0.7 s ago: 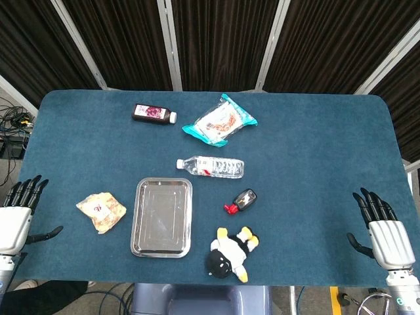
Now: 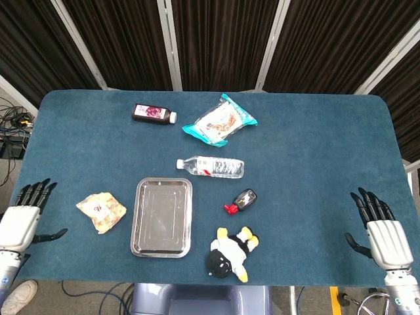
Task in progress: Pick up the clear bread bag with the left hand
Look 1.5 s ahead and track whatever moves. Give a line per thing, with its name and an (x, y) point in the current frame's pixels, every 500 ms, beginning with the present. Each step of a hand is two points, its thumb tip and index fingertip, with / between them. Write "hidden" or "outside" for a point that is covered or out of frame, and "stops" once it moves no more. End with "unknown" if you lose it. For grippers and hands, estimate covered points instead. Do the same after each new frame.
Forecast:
clear bread bag: (102, 212) (102, 212) (102, 219) (109, 207)
left robot hand: (67, 230)/(56, 183) (91, 232)/(93, 188) (103, 229)/(98, 207) (111, 218)/(105, 194)

